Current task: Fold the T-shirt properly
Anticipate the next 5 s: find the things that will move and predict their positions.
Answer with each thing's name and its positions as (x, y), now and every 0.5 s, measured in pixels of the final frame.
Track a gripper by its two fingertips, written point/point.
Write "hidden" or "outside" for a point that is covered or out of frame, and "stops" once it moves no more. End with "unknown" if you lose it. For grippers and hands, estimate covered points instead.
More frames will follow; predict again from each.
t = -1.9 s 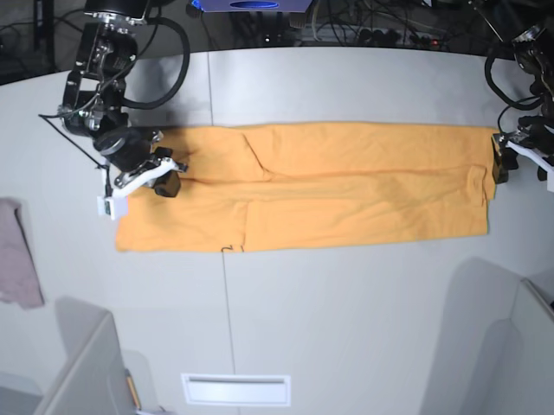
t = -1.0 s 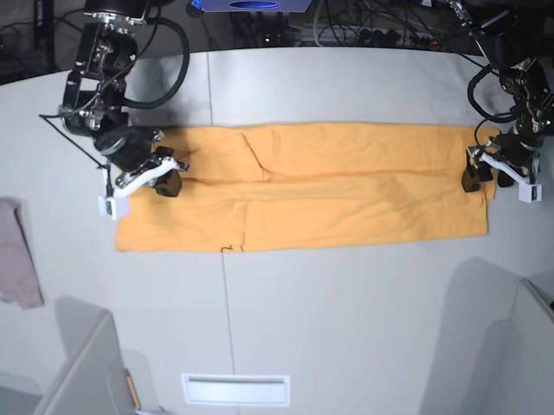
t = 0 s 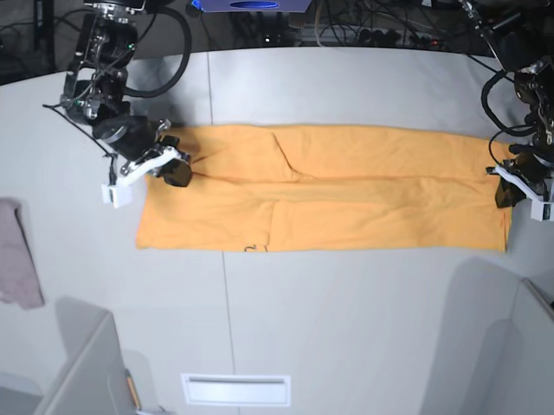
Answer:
orange T-shirt: (324, 188) (303, 186) (288, 184) (282, 185) (278, 185) stops
robot's left gripper: (500, 201)/(498, 201) (446, 181)/(444, 180) (379, 181)/(376, 180) (346, 191)/(344, 189) (322, 188)/(319, 187) (308, 191)/(306, 189) (309, 191)/(306, 189) (314, 195)/(298, 185) (280, 194)/(245, 170) (418, 200)/(417, 200) (495, 161)/(495, 161)
robot's right gripper: (181, 188)/(181, 188) (182, 191)/(182, 191) (182, 189)/(182, 189) (182, 189)/(182, 189) (182, 191)/(182, 190) (181, 193)/(181, 193) (181, 193)/(181, 193) (181, 193)/(181, 193) (148, 197)/(148, 197) (151, 222)/(132, 201) (135, 212)/(115, 193)

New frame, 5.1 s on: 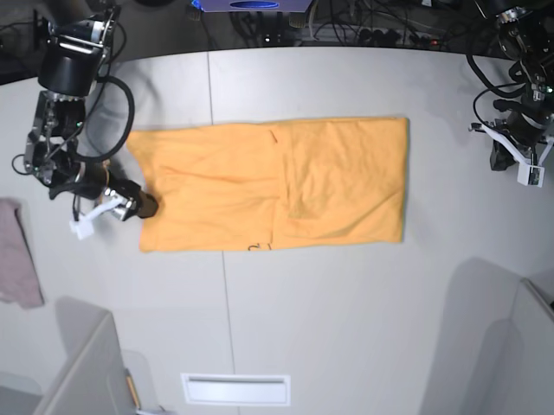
orange T-shirt: (274, 184) (276, 184) (278, 182) (261, 183) (271, 187) (289, 189) (306, 190) (313, 189) stops
robot's left gripper: (493, 164)/(493, 164) (477, 168)/(477, 168) (440, 169)/(440, 169) (400, 179)/(400, 179) (354, 180)/(354, 180) (357, 184)/(356, 184) (356, 182)/(355, 182) (369, 180)/(369, 180) (368, 180)/(368, 180) (411, 177)/(410, 177) (458, 186)/(458, 186)
robot's right gripper: (148, 211)/(128, 195) (199, 204)/(179, 193) (186, 189)/(180, 186) (168, 197)/(166, 196) (213, 212)/(211, 211) (259, 227)/(256, 226) (309, 229)/(306, 229) (330, 223)/(327, 223) (345, 215)/(341, 215) (348, 213)/(328, 214) (381, 193)/(349, 199)

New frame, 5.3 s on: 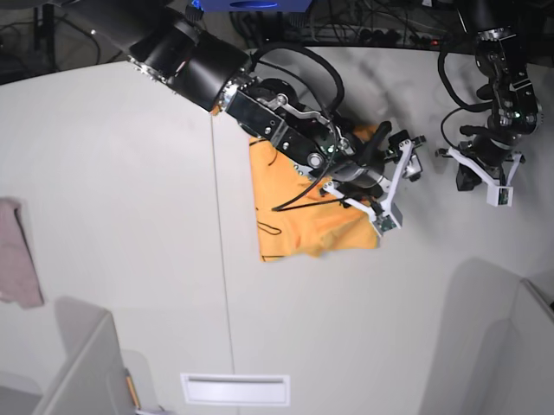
robot's left gripper: (457, 186)/(457, 186) (491, 188)/(491, 188) (505, 172)/(505, 172) (509, 173)/(509, 173) (511, 168)/(511, 168) (524, 171)/(524, 171) stops
robot's right gripper: (413, 183)/(381, 196) (358, 228)/(349, 231) (271, 214)/(271, 214) (294, 214)/(294, 214) (353, 250)/(353, 250) (344, 251)/(344, 251) (293, 185)/(292, 185) (359, 145)/(359, 145) (370, 188)/(370, 188) (343, 197)/(343, 197) (374, 179)/(374, 179)

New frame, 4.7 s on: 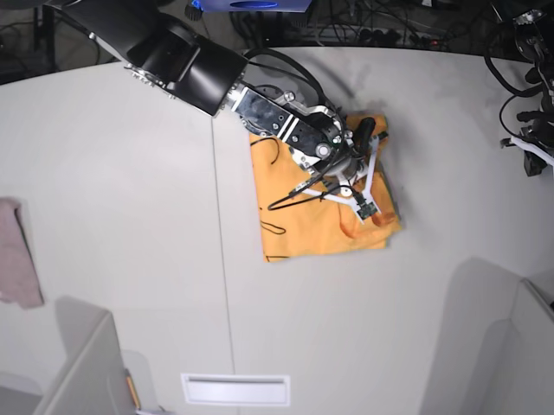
orange T-shirt: (322, 188) (323, 188) (323, 187) (323, 187) (323, 187) (323, 187) (320, 184) (314, 179) (311, 172) (309, 169) (293, 180)
robot's left gripper: (527, 172)/(527, 172) (527, 172)/(527, 172) (524, 173)/(524, 173) (478, 171)/(478, 171) (445, 169)/(414, 174) (417, 169)/(380, 174) (386, 187)/(350, 192) (355, 185)/(347, 186) (341, 185)/(336, 182) (330, 197)/(327, 191) (305, 205)/(304, 198)
robot's right gripper: (352, 185)/(352, 185) (379, 178)/(379, 178) (391, 173)/(391, 173) (279, 224)/(279, 224) (229, 182)/(229, 182) (229, 173)/(229, 173) (218, 176)/(218, 176) (181, 167)/(181, 167) (120, 151)/(120, 151) (91, 131)/(91, 131) (100, 118)/(100, 118)

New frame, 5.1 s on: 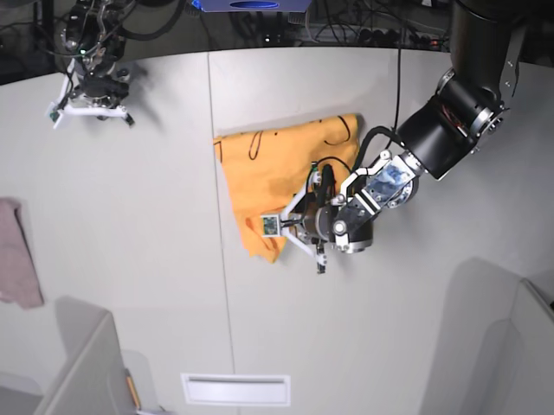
orange T-shirt: (289, 182) (277, 193) stops
robot's left gripper: (300, 209)/(299, 203) (282, 218)/(282, 211) (281, 220)/(281, 213) (275, 249)/(276, 210) (246, 287)/(247, 240) (294, 269)/(292, 263) (369, 192)/(369, 192) (359, 90)/(359, 89) outside outside (370, 15)/(370, 15)
robot's right gripper: (100, 118)/(100, 118) (100, 120)/(100, 119) (107, 130)/(107, 130) (112, 134)/(112, 134) (111, 134)/(111, 134) (114, 140)/(114, 140) (90, 109)/(90, 109) (121, 33)/(121, 33) outside outside outside

